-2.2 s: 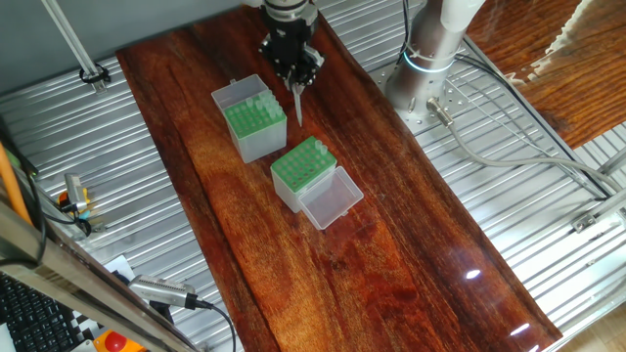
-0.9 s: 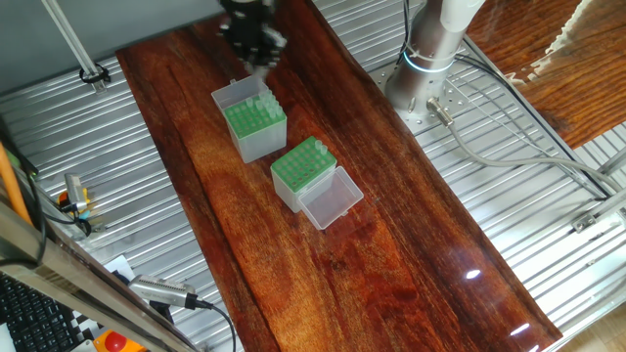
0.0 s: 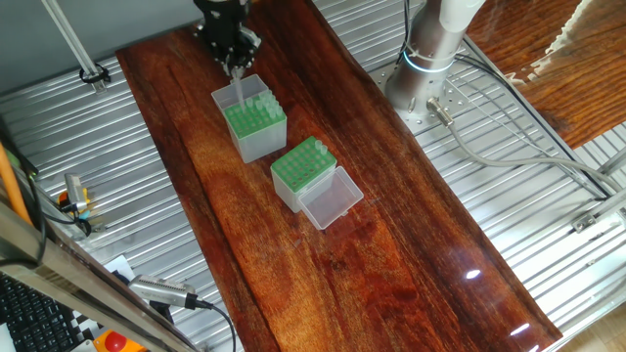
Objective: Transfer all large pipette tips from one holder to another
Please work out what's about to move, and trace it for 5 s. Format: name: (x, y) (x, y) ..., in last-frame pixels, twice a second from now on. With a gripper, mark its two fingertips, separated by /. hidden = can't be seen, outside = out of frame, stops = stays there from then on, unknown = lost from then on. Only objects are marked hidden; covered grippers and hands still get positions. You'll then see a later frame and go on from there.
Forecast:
clear large pipette tip: (240, 91) (239, 89) (245, 86) (251, 86) (252, 91) (253, 103) (254, 116) stops
gripper: (237, 74)/(232, 73) (237, 71)/(232, 69) (246, 69)/(241, 68) (250, 71)/(246, 69) (251, 76)/(246, 75) (251, 81)/(247, 79) (256, 81)/(241, 75) (263, 83)/(252, 79) stops

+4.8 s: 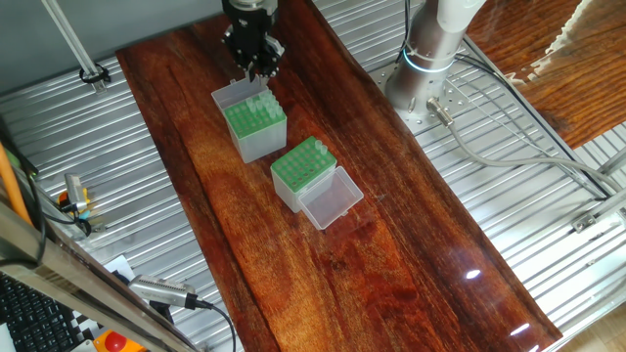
gripper: (263, 83)/(252, 79) (262, 82)/(253, 79) (241, 63)/(227, 60) (248, 68)/(229, 65) (242, 67)/(233, 65) (248, 79)/(234, 76) (267, 96)/(250, 91) (263, 95)/(254, 93) (298, 109)/(280, 108) (314, 116)/(296, 114) (318, 123)/(298, 125)

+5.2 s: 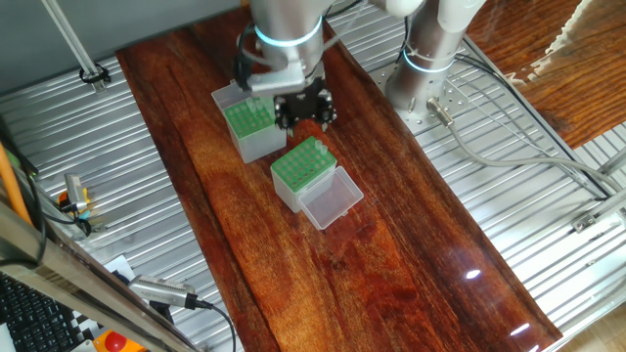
clear large pipette tip: (319, 156) (319, 156) (319, 156) (319, 156) (320, 156) (320, 153) (318, 151) (317, 146) (315, 142) stops
gripper: (319, 129)/(294, 135) (320, 131)/(294, 138) (329, 140)/(308, 147) (330, 138)/(314, 144) (323, 140)/(318, 142) (320, 136)/(316, 137) (318, 134)/(314, 135) (316, 132)/(312, 133) (315, 126)/(311, 127) stops

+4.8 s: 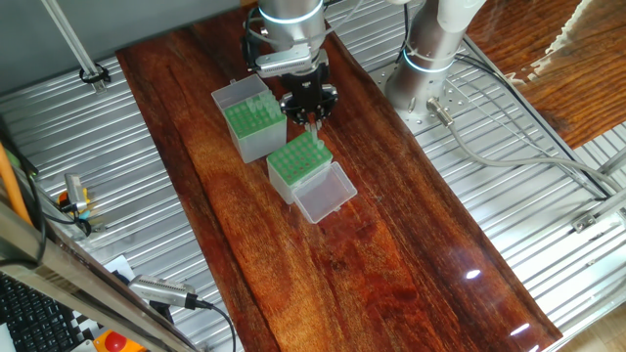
clear large pipette tip: (315, 141) (315, 141) (312, 138) (308, 134) (304, 129) stops
clear large pipette tip: (321, 155) (321, 155) (319, 155) (316, 153) (313, 153) stops
gripper: (315, 126)/(311, 127) (315, 127)/(311, 128) (312, 122)/(308, 123) (306, 116)/(301, 117) (302, 112)/(298, 113) stops

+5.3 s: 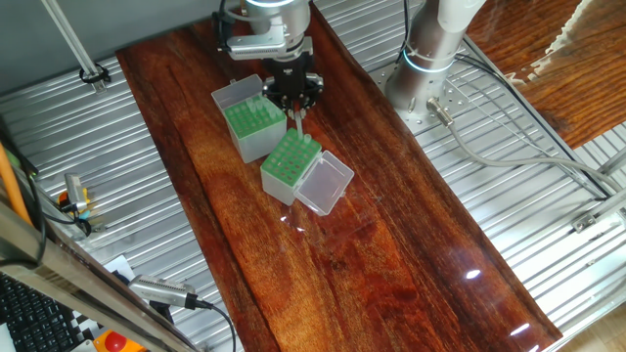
clear large pipette tip: (300, 131) (299, 131) (299, 132) (298, 131) (298, 129) (298, 125) (297, 122) (296, 119) stops
gripper: (300, 114)/(295, 114) (299, 114)/(295, 115) (299, 114)/(294, 115) (299, 114)/(295, 115) (298, 114)/(294, 115) (297, 107)/(293, 108) (295, 99)/(291, 100) stops

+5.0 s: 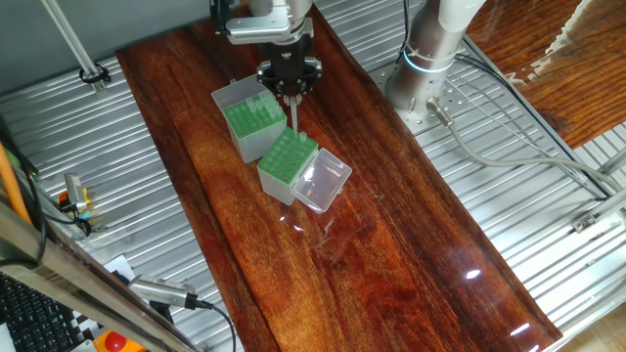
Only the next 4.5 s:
clear large pipette tip: (294, 117) (293, 110) (292, 101) (284, 94) (275, 90) (272, 88) (268, 86) (264, 86) (263, 85) (259, 84)
gripper: (295, 100)/(290, 100) (297, 86)/(292, 87) (292, 80)/(287, 80) (286, 77)/(281, 77) (273, 70)/(269, 71) (273, 70)/(269, 71) (268, 67)/(264, 68) (264, 69)/(260, 70) (263, 67)/(259, 68) (258, 66)/(254, 67)

